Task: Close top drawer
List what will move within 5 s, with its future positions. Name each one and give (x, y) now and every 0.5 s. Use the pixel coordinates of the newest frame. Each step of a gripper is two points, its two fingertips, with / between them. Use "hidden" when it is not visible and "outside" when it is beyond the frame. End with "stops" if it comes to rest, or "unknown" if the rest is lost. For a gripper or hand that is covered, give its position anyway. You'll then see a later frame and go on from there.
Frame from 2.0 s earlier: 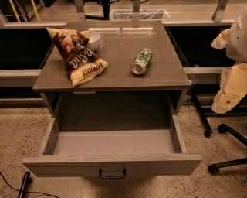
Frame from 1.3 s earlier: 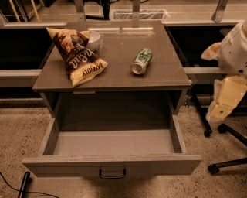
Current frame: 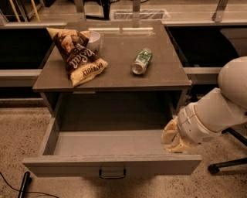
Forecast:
grey top drawer: (113, 135) (113, 135) (113, 135) (113, 135) (113, 135) (113, 126) (113, 123) stops
robot gripper: (162, 141)/(166, 148) (160, 148)/(164, 155) (159, 155)/(163, 162) (159, 161)/(162, 168) (159, 167)/(162, 175) (157, 149)/(175, 192) (156, 142)/(180, 196) (151, 156)/(168, 195) (151, 166)/(159, 185) (153, 169)/(156, 176) (151, 161)/(154, 169)

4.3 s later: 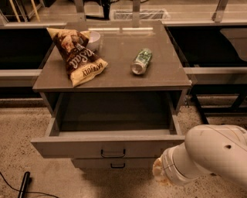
grey top drawer: (113, 123) (113, 123) (113, 123) (113, 123) (113, 123) (113, 116) (113, 114) (113, 114) (113, 114) (114, 110) (114, 106)
robot gripper: (153, 171)/(156, 178) (151, 164)/(154, 171) (149, 156)/(153, 164) (148, 151)/(152, 159) (149, 150)/(153, 161) (146, 135)/(163, 176) (144, 130)/(166, 181) (148, 137)/(158, 163) (149, 138)/(154, 150) (149, 125)/(156, 152) (149, 114)/(160, 162)

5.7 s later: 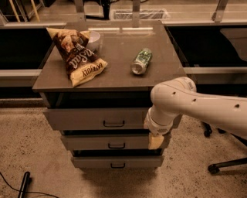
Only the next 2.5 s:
robot gripper: (145, 126)/(152, 148) (148, 128)/(152, 140) (148, 122)/(154, 144) (147, 114)/(156, 152) (146, 113)/(158, 156) (146, 112)/(159, 158)

